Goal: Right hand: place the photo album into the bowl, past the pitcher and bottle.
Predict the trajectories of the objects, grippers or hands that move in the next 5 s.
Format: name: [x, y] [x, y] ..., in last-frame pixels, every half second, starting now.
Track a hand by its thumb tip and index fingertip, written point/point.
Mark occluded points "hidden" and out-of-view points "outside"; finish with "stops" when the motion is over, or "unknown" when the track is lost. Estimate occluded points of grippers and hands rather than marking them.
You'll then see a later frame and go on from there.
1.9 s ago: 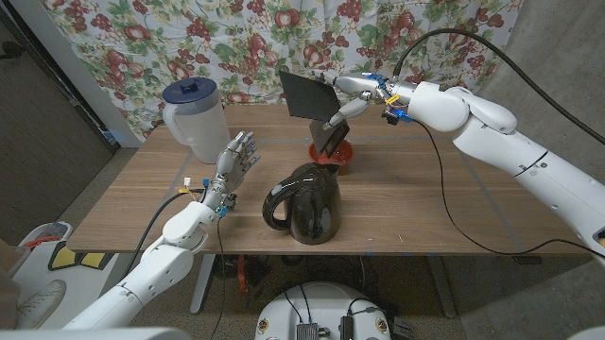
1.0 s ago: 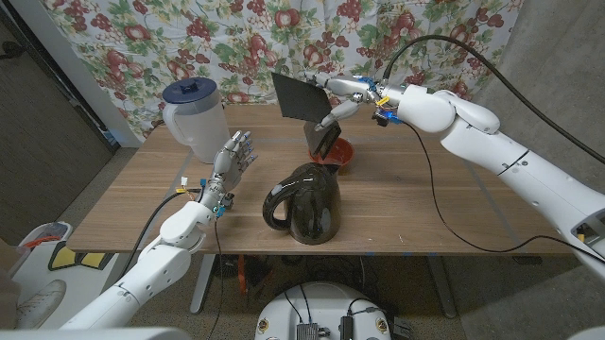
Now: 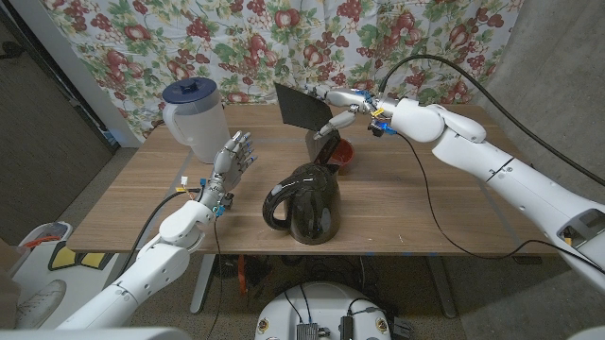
black photo album: [310, 119] [314, 123] [316, 127] [318, 131] [319, 135] [320, 138] [320, 142] [319, 146] stops
red bowl: [332, 154] [329, 155] [325, 156] [320, 156] [317, 157] [317, 158] [313, 160] stops
right robot hand: [316, 138]/[304, 89] [319, 139]/[309, 92] [322, 142]/[313, 96] [325, 146]/[316, 101] [328, 149]/[319, 105] [329, 152]/[319, 108] [329, 157]/[315, 112] [330, 161]/[313, 118] stops

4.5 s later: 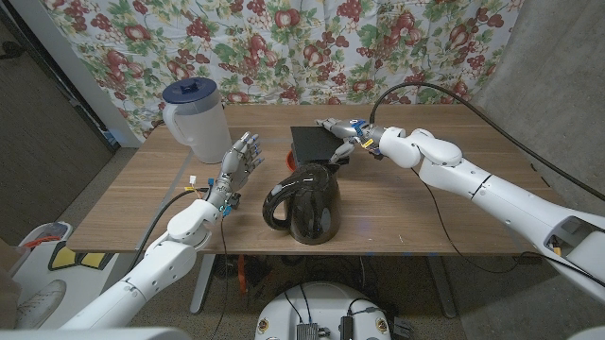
right robot hand: [332, 162]/[316, 122] [330, 162]/[314, 121] [327, 162]/[311, 121] [325, 163]/[309, 122] [321, 163]/[306, 124] [319, 163]/[305, 125] [319, 163]/[304, 127] [320, 163]/[305, 128] [318, 163]/[306, 127] [314, 159]/[307, 122] [310, 151]/[310, 116]

